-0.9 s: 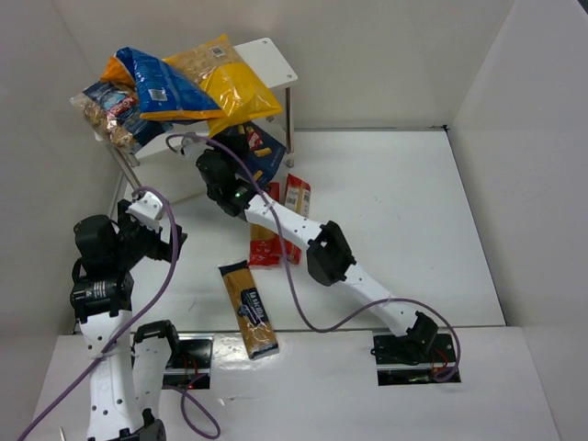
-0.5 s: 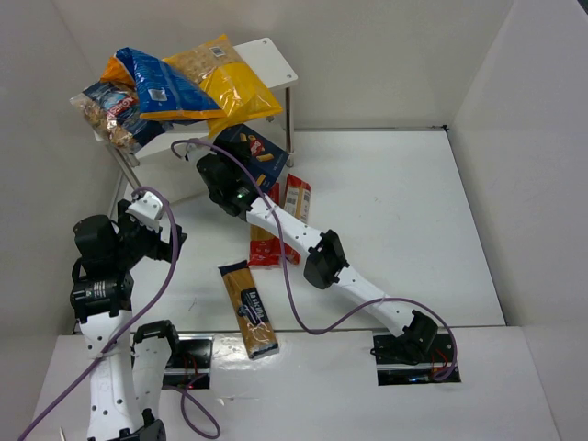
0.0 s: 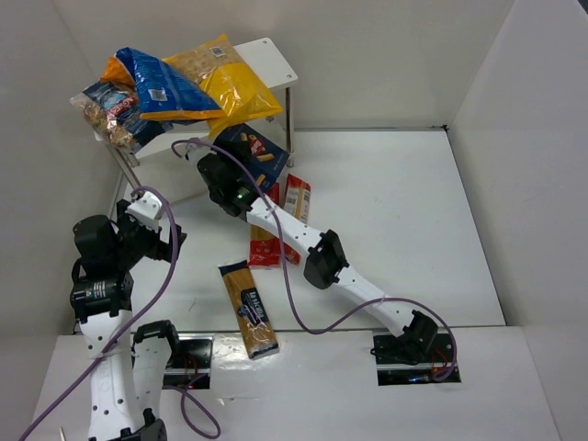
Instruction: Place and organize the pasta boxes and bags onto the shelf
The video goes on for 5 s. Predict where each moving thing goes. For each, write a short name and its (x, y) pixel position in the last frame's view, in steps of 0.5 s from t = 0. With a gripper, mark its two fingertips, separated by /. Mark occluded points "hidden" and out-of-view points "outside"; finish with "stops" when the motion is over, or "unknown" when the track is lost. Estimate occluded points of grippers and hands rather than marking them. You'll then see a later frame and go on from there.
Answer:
dark blue Barilla pasta box: (253, 155) (261, 157) (262, 158) (261, 162) (251, 175) stops
robot's left gripper: (153, 218)/(185, 233) (153, 218)/(185, 233) (153, 218)/(185, 233) (152, 218)/(184, 233) (152, 218)/(184, 233) (150, 218)/(183, 234) (149, 219)/(183, 234) (149, 219)/(183, 234) (145, 219)/(180, 234) (142, 220)/(177, 233) (137, 220)/(173, 233)
robot's right gripper: (236, 158)/(246, 142) (237, 151)/(250, 132) (237, 148)/(249, 130) (231, 150)/(241, 133) (205, 180)/(214, 158) (193, 199)/(207, 171) (229, 226)/(239, 191) (280, 257)/(290, 225) (275, 221)/(289, 196) (269, 223)/(281, 198) (264, 226)/(273, 202)

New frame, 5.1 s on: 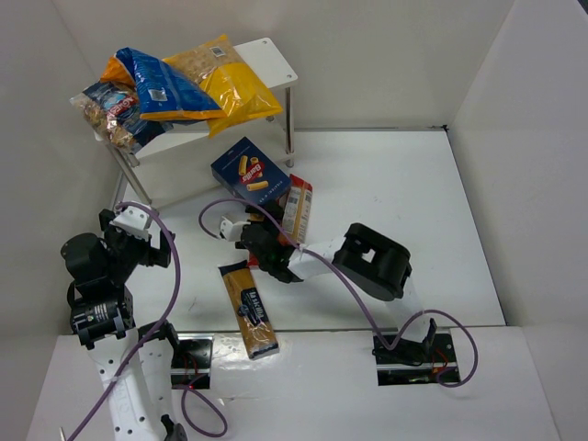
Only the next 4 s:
dark blue Barilla pasta box: (251, 175) (251, 175) (251, 174) (252, 165) (262, 149) stops
robot's right gripper: (263, 223)/(272, 200) (265, 219)/(273, 197) (264, 212)/(272, 193) (264, 199)/(267, 192) (283, 150)/(284, 149) (282, 172)/(299, 155) (326, 162)/(354, 149) (364, 204)/(390, 203) (376, 203)/(404, 203)

